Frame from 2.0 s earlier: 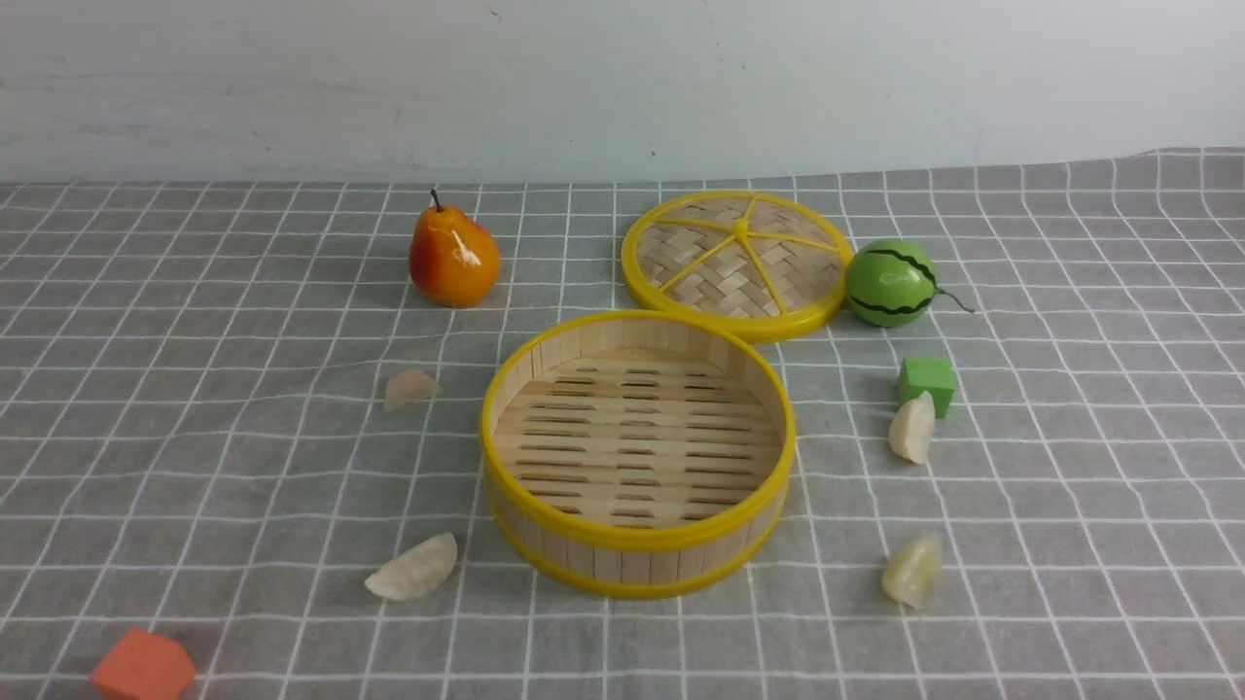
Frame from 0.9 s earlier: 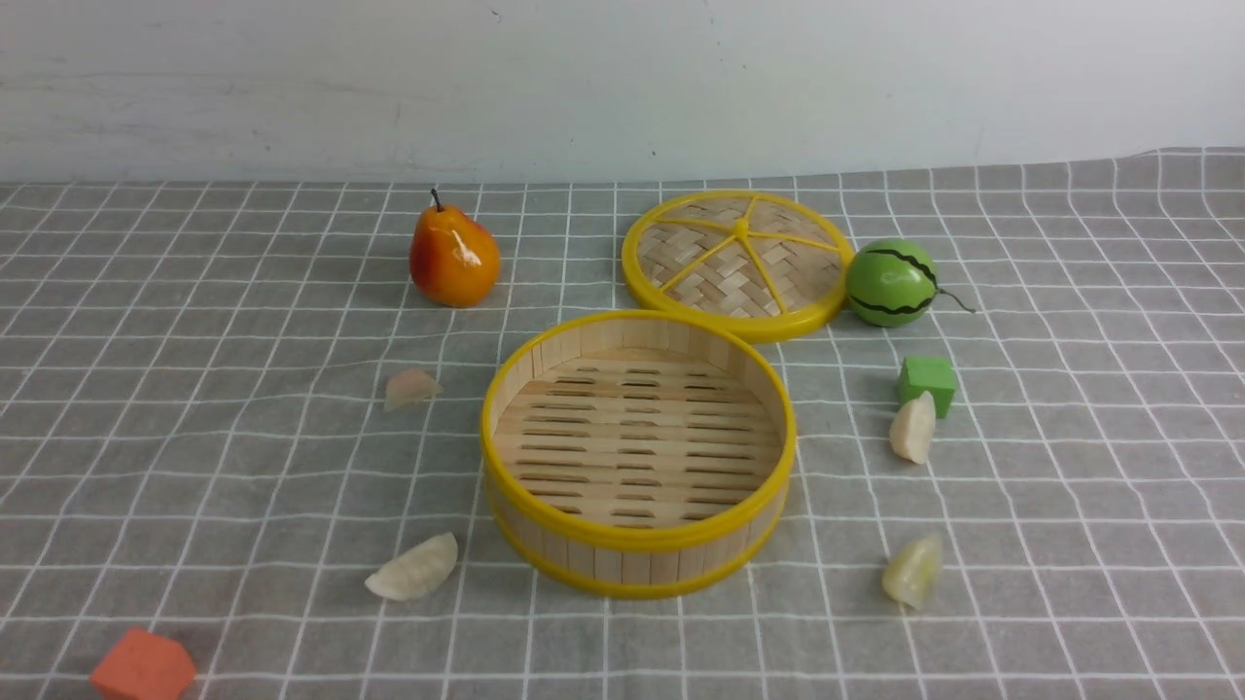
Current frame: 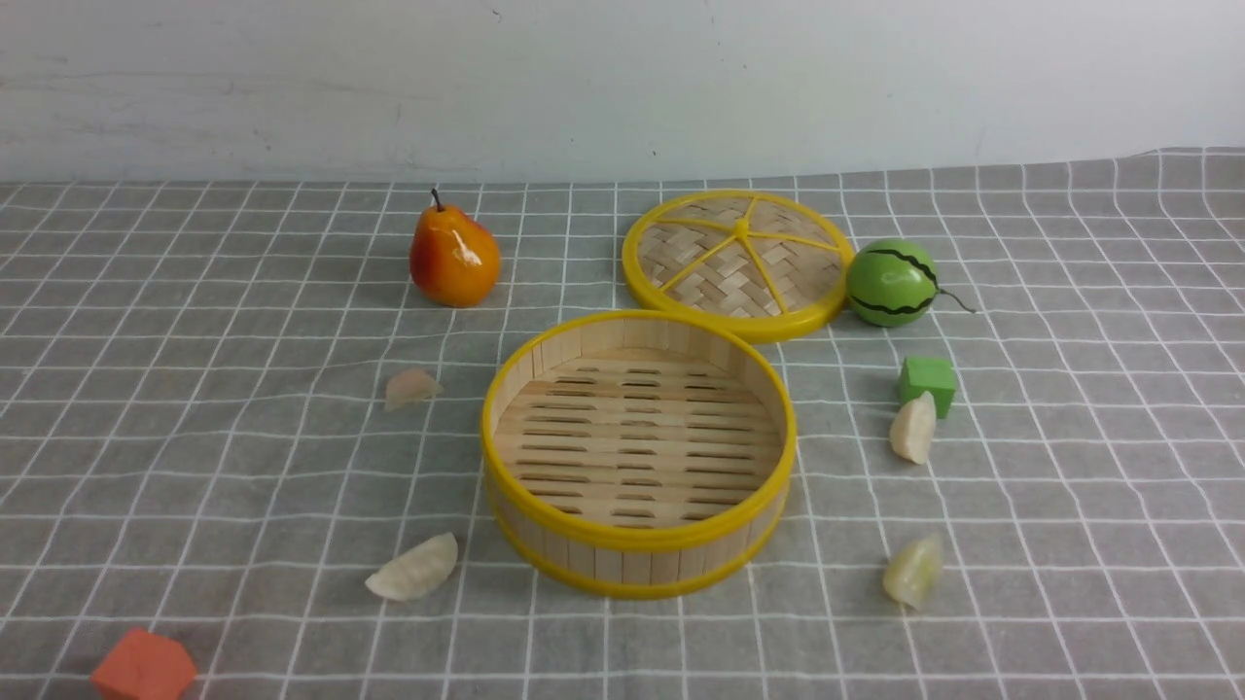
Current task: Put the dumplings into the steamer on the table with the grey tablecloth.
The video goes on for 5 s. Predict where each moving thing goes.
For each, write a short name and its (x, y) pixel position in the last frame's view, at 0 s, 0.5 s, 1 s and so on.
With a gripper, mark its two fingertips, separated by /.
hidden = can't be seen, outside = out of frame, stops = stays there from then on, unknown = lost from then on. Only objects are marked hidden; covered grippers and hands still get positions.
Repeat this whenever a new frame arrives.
pink dumpling: (410, 389) (410, 389) (410, 389) (410, 389) (410, 389) (410, 389) hidden hidden (582, 406) (582, 406) hidden
white dumpling: (414, 568) (414, 568) (414, 568) (414, 568) (414, 568) (414, 568) (414, 568) (414, 568) (414, 568) (433, 551) (517, 478)
robot's left gripper: outside outside (18, 295)/(18, 295) (356, 424)/(357, 424) (403, 350)/(433, 359) (398, 369)/(437, 390) (435, 300)/(457, 305) (567, 406)/(591, 410) (413, 336)/(483, 351) (398, 555)/(440, 579) (445, 498)/(482, 509)
robot's right gripper: outside outside outside (1178, 641)/(1180, 640) (1091, 646)/(1093, 645) (1089, 639)/(1092, 638) (1079, 631)/(1083, 629) (1073, 628)/(1079, 626) (1066, 633)/(1072, 630) (1057, 634)/(1063, 632) (1055, 635)/(1064, 632)

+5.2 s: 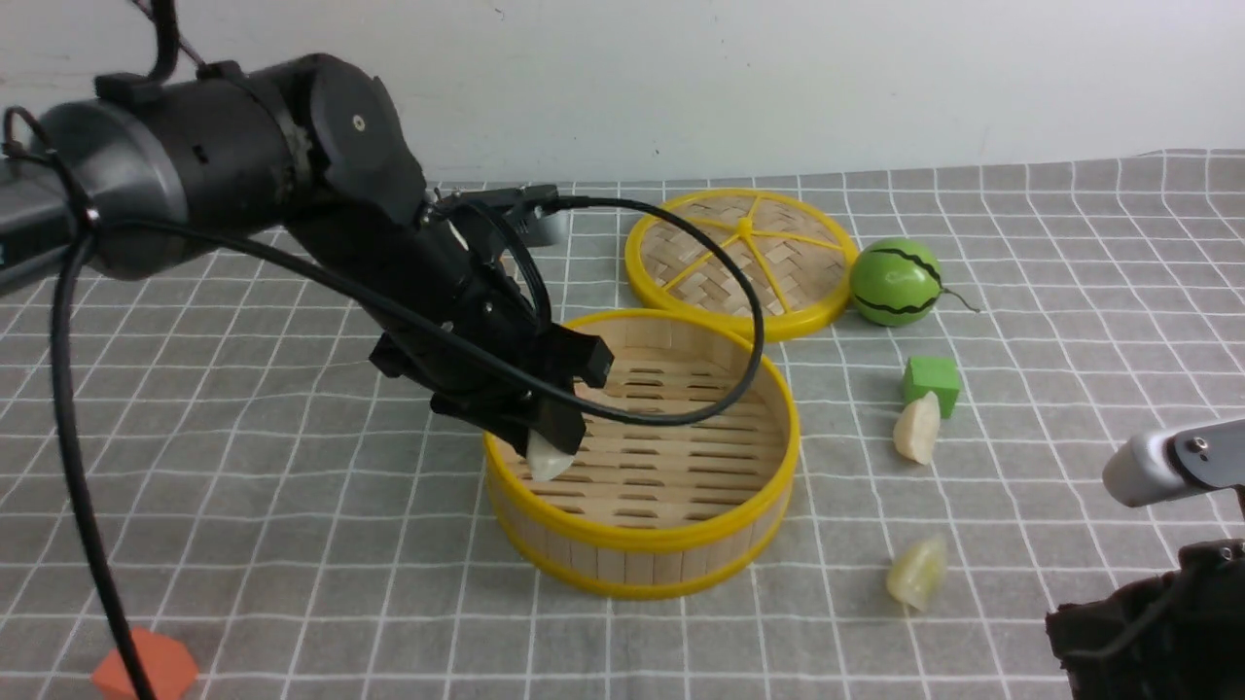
white dumpling: (551, 449) (570, 456) (584, 459) stops
pale green dumpling: (914, 572) (914, 572) (914, 572) (914, 574) (915, 576) (783, 482) (686, 443) stops
robot's left gripper: (537, 442)/(572, 445) (551, 454)/(599, 473) (516, 292)/(585, 308) (374, 373)/(456, 393) outside outside outside/(12, 666) outside/(12, 665) outside/(30, 652) stops
robot's right gripper: (1055, 634)/(1065, 631) (1051, 633)/(1068, 628) (1001, 635)/(1080, 630) (886, 546)/(953, 553) (889, 576)/(925, 575) (761, 388)/(794, 382) (651, 429)/(682, 417) (738, 333)/(801, 323) (882, 435)/(934, 428) (892, 441)/(923, 437) (695, 323)/(725, 312)

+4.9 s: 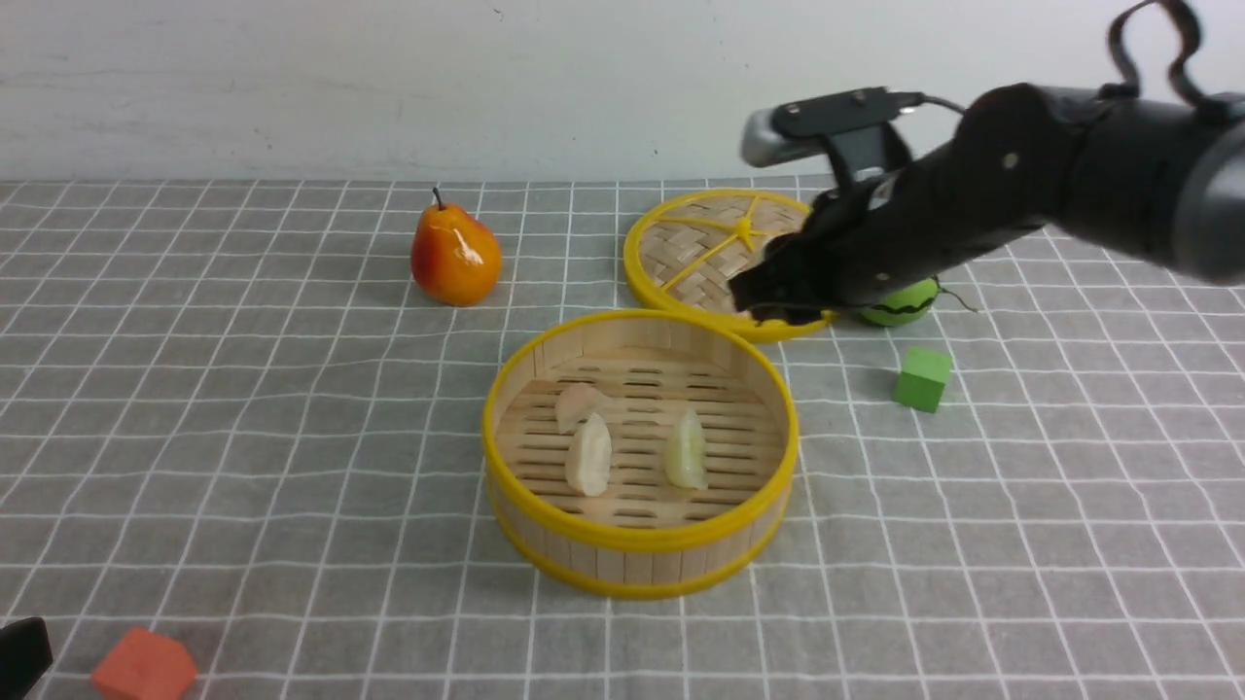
robot's left gripper: outside/(28, 646) outside/(27, 645) outside/(27, 645) outside/(28, 645) outside/(28, 645) outside/(28, 645) outside/(27, 645) outside/(28, 645) outside outside outside
robot's right gripper: (760, 303)/(791, 294) (647, 404)/(682, 387) (720, 159)/(789, 129) outside (1241, 607)/(1242, 606) outside outside stops

